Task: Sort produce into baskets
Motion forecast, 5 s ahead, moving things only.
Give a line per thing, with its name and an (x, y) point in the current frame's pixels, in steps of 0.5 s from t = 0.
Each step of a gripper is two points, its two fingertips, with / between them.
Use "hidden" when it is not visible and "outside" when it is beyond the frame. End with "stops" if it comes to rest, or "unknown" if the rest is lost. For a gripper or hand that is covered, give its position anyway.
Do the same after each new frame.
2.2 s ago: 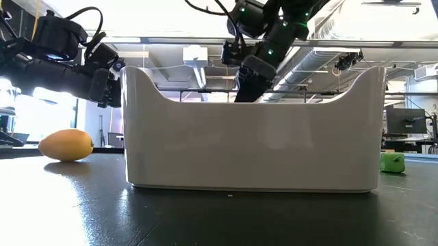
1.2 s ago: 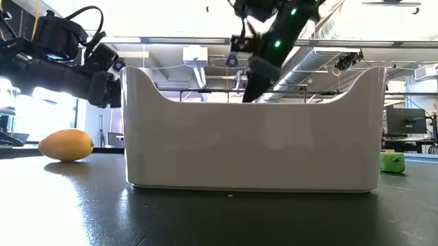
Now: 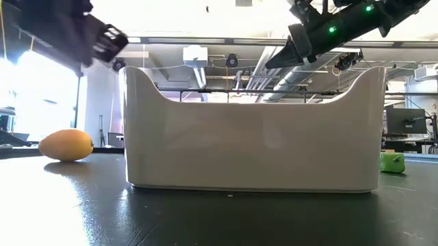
red toy fruit: hidden hidden hidden hidden (21, 150) (125, 95) (206, 60) (226, 74) (218, 94) hidden hidden
left gripper: (77, 75)/(82, 73) (16, 92)/(21, 89) (0, 143)/(2, 137) (2, 163)/(1, 155) (29, 150)/(22, 144) (123, 93)/(129, 89) (200, 57)/(211, 54) (224, 72)/(229, 69) (217, 99)/(221, 97) (215, 116)/(219, 114) (213, 120)/(222, 118)
right gripper: (266, 68)/(266, 65) (269, 63)/(268, 60) (270, 58)/(269, 56) (273, 57)/(272, 54) (273, 57)/(272, 55) (270, 63)/(270, 60) (269, 67)/(269, 64) (270, 68)/(269, 65) (270, 70)/(269, 68) (270, 76)/(269, 74) (269, 78)/(268, 75)

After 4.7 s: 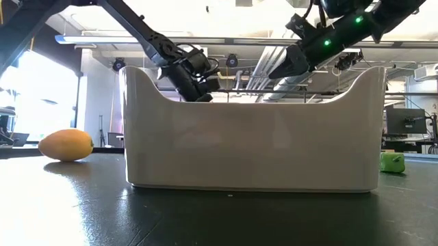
green bell pepper: (391, 162) (391, 162) (391, 162) (391, 162) (391, 162) (391, 162) (390, 160) (367, 125) (324, 79) (298, 90) (281, 100)
left gripper: (214, 120)/(220, 118) (214, 118)/(223, 115) (214, 101)/(217, 99) (196, 75)/(195, 73) (182, 76)/(179, 74) (173, 81)/(171, 78) (173, 82)/(171, 79) (173, 82)/(171, 80) (173, 84)/(171, 81) (172, 86)/(170, 83) (171, 90)/(169, 87)
right gripper: (269, 78)/(268, 75) (269, 79)/(269, 76) (276, 85)/(275, 82) (300, 102)/(298, 99) (347, 121)/(342, 118) (385, 144)/(373, 140) (395, 164)/(378, 157) (374, 133)/(360, 124) (332, 84)/(321, 74) (308, 98)/(296, 86) (288, 99)/(275, 91)

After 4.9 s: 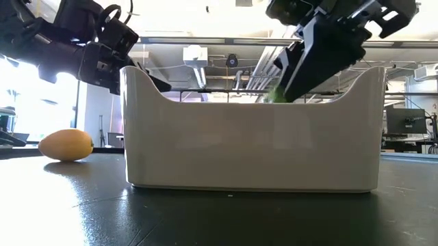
orange-yellow mango: (66, 145) (66, 145) (66, 145) (66, 145) (66, 145) (66, 145) (67, 145) (116, 107) (172, 89) (194, 95) (201, 95)
left gripper: (171, 89)/(169, 86) (169, 94)/(169, 91) (150, 93)/(153, 90) (104, 95)/(112, 93) (69, 111)/(82, 112) (57, 123)/(76, 125) (58, 139)/(77, 134) (106, 107)/(123, 102) (164, 91)/(176, 86) (186, 98)/(197, 92) (190, 109)/(201, 104)
right gripper: (288, 102)/(274, 94) (289, 86)/(281, 80) (285, 76)/(282, 72) (278, 77)/(276, 73) (275, 78)/(274, 75) (276, 79)/(275, 76) (276, 80)/(275, 77) (276, 81)/(275, 77) (277, 82)/(276, 78) stops

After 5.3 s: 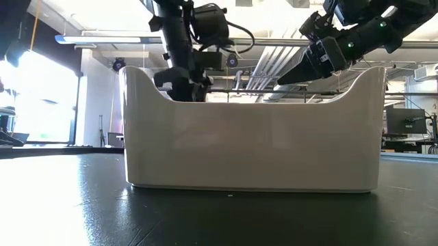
left gripper: (188, 124)/(200, 120) (185, 124)/(202, 120) (208, 106)/(214, 104) (212, 77)/(214, 74) (190, 77)/(191, 74) (192, 71)/(193, 68) (194, 68)/(194, 65) (193, 69)/(193, 66) (193, 70)/(193, 68) (194, 72)/(194, 69) (196, 74)/(196, 71)
right gripper: (279, 85)/(277, 82) (280, 87)/(278, 84) (283, 93)/(281, 90) (288, 97)/(286, 94) (333, 108)/(330, 103) outside outside outside outside outside outside

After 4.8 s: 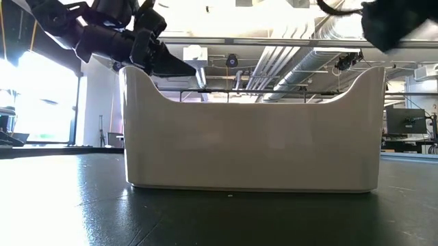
light green vegetable: hidden hidden hidden hidden hidden hidden (302, 53) (292, 80) hidden hidden hidden
right gripper: outside (297, 54)/(292, 50) (350, 79)/(344, 75) (377, 119)/(368, 115) (369, 142)/(354, 137) (342, 105)/(330, 98) (315, 69)/(306, 60) (296, 85)/(286, 74) (292, 100)/(277, 100) (290, 101)/(275, 105) (285, 107)/(274, 107)

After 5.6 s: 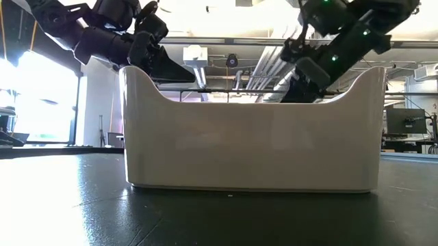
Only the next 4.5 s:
right gripper: (279, 113)/(273, 109) (288, 123)/(280, 120) (298, 133)/(287, 130) (309, 147)/(298, 144) (309, 153)/(300, 150) (306, 157)/(299, 154) (291, 149)/(286, 146) (257, 125)/(253, 122) (232, 122)/(229, 120) (229, 128)/(224, 125)

